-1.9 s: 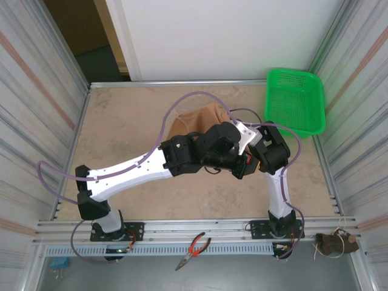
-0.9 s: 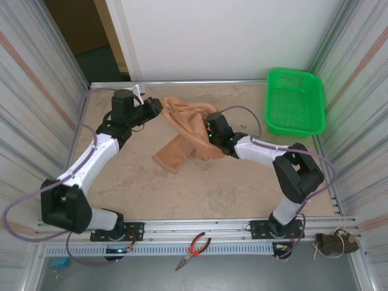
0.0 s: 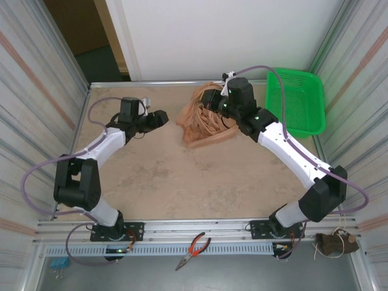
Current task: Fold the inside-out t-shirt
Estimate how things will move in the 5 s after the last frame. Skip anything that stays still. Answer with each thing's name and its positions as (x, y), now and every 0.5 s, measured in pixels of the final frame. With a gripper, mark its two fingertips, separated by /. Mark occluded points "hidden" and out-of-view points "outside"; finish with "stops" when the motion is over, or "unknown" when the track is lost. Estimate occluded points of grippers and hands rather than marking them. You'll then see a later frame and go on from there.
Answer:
orange-brown t-shirt: (208, 119) (212, 119) (209, 113) (213, 114) (218, 115) (212, 114) (219, 120) (226, 117) (230, 120) (231, 123) (216, 125)
robot's left gripper: (158, 123)/(168, 118) (193, 127)/(205, 129) (226, 144)/(228, 144) (197, 154)/(208, 156) (179, 98)/(195, 103) (194, 97)/(194, 97) (195, 112)/(200, 110) (183, 105)/(192, 106) (208, 99)/(217, 103) (214, 111)/(215, 111) (197, 96)/(197, 96)
robot's right gripper: (203, 95)/(204, 95) (205, 94)/(206, 94) (204, 87)/(205, 88) (215, 73)/(215, 74) (221, 80)/(221, 81) (216, 93)/(216, 93) (221, 85)/(221, 85) (224, 79)/(224, 79) (221, 81)/(221, 81) (230, 90)/(230, 90) (234, 106)/(240, 111)

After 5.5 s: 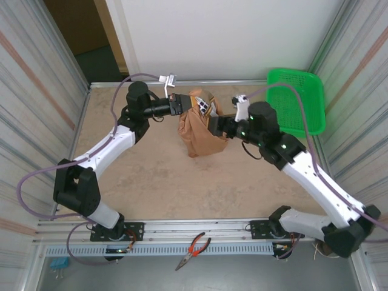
orange-brown t-shirt: (202, 127) (208, 125) (214, 128) (214, 128) (211, 130) (198, 133) (194, 139) (199, 142) stops
robot's left gripper: (198, 102)/(198, 102) (197, 106)/(197, 105) (179, 105)/(184, 102) (196, 112)/(205, 114) (202, 114)/(202, 114) (199, 105)/(199, 105) (200, 105)/(200, 105) (182, 98)/(184, 96) (188, 108)/(195, 111) (192, 107)/(203, 113) (203, 111)/(207, 114)
robot's right gripper: (209, 120)/(223, 117) (216, 108)/(216, 108) (223, 102)/(223, 102) (218, 102)/(218, 102) (221, 103)/(222, 104) (229, 113)/(237, 117) (201, 115)/(207, 115) (216, 104)/(217, 104) (213, 103)/(213, 103) (209, 105)/(209, 104) (208, 105)/(208, 105)

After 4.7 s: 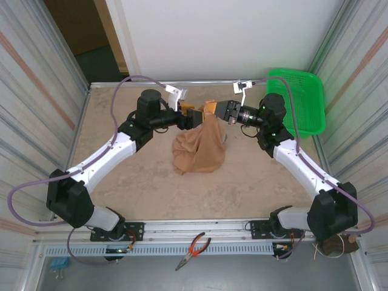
robot's left gripper: (195, 108)/(205, 115) (204, 111)/(205, 111) (196, 104)/(196, 104) (197, 106)/(197, 106) (196, 108)/(196, 108) (188, 112)/(191, 109) (191, 106)/(201, 115) (196, 107)/(206, 117) (202, 114)/(203, 114) (195, 108)/(195, 108) (195, 107)/(195, 107)
robot's right gripper: (208, 105)/(208, 105) (215, 104)/(215, 104) (224, 110)/(230, 114) (210, 113)/(219, 113) (217, 110)/(217, 110) (216, 109)/(216, 109) (213, 110)/(213, 110) (210, 112)/(210, 112) (215, 110)/(215, 110) (217, 114)/(222, 116) (204, 117)/(211, 116)

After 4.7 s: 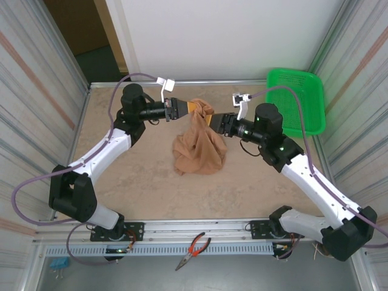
orange-brown t-shirt: (199, 145) (199, 145) (199, 145) (201, 144) (201, 145) (201, 146) (201, 146) (201, 143) (200, 144) (205, 131) (220, 115)
robot's left gripper: (195, 107)/(195, 107) (196, 107)/(196, 107) (198, 109)/(199, 109) (194, 107)/(195, 107) (187, 109)/(193, 111) (197, 112)/(204, 115) (208, 114)/(208, 114) (195, 110)/(195, 110) (194, 109)/(194, 109) (186, 97)/(190, 100) (190, 132)/(201, 138)
robot's right gripper: (208, 117)/(214, 116) (203, 118)/(210, 118) (204, 113)/(204, 113) (216, 103)/(216, 103) (216, 104)/(216, 104) (212, 108)/(212, 108) (220, 108)/(220, 108) (222, 116)/(225, 118) (211, 116)/(220, 117) (209, 100)/(209, 100) (231, 63)/(232, 63)

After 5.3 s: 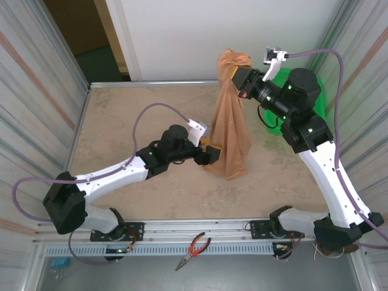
orange-brown t-shirt: (231, 121) (240, 115) (209, 121) (186, 138) (186, 138) (186, 138) (184, 138) (182, 139) (176, 141) (186, 139) (195, 136)
robot's left gripper: (209, 140)/(221, 150) (233, 140)/(233, 140) (187, 115)/(187, 115) (157, 120)/(164, 115) (197, 137)/(210, 143) (199, 140)/(201, 141) (174, 118)/(175, 118) (165, 131)/(165, 131) (160, 127)/(160, 127) (161, 123)/(161, 123) (173, 117)/(173, 117)
robot's right gripper: (233, 67)/(233, 67) (260, 68)/(260, 68) (249, 64)/(249, 64) (196, 80)/(208, 83) (227, 122)/(242, 130) (241, 125)/(258, 135) (213, 137)/(229, 143) (192, 133)/(205, 137) (184, 117)/(196, 121) (202, 111)/(202, 111) (227, 85)/(227, 85)

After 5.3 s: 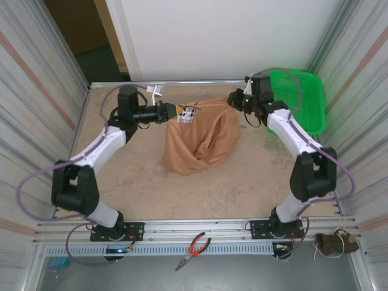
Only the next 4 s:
orange-brown t-shirt: (200, 135) (198, 141) (195, 146) (200, 143) (208, 139) (212, 136) (207, 142) (208, 141) (203, 135)
robot's left gripper: (182, 111)/(182, 111) (164, 127)/(171, 122) (177, 152)/(189, 146) (187, 155)/(187, 155) (180, 158)/(182, 158) (177, 146)/(188, 149) (198, 136)/(209, 141) (198, 135)/(207, 139) (196, 118)/(197, 118)
robot's right gripper: (229, 98)/(230, 99) (211, 133)/(221, 135) (207, 140)/(218, 142) (198, 144)/(205, 146) (208, 125)/(209, 125) (212, 117)/(212, 117) (208, 120)/(208, 120) (209, 119)/(209, 119) (215, 131)/(228, 136)

